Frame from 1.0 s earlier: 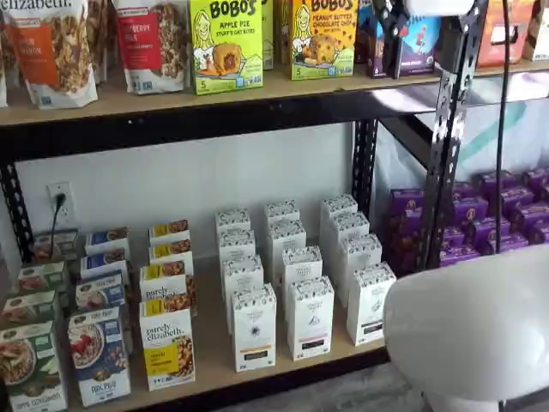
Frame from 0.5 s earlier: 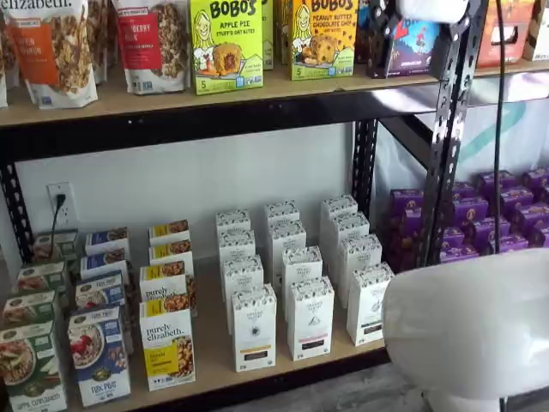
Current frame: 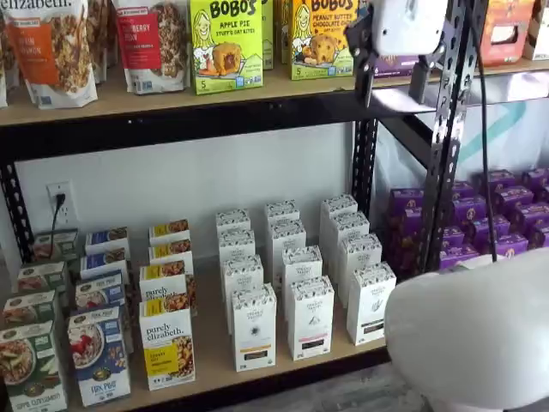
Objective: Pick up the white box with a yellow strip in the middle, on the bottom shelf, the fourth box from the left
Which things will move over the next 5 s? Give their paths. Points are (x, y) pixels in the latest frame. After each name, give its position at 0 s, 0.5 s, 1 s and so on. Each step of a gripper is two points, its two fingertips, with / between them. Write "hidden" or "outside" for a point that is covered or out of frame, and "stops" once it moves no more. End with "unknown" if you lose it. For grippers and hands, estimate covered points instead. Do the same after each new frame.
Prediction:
gripper: (364, 101)/(413, 97) (340, 139)/(386, 132) (316, 183)/(360, 173) (297, 217)/(339, 206) (284, 233)/(324, 222) (275, 243)/(313, 233) (268, 255)/(305, 245) (261, 271)/(297, 263) (257, 279)/(293, 271) (254, 285)/(288, 278) (243, 285)/(276, 279)

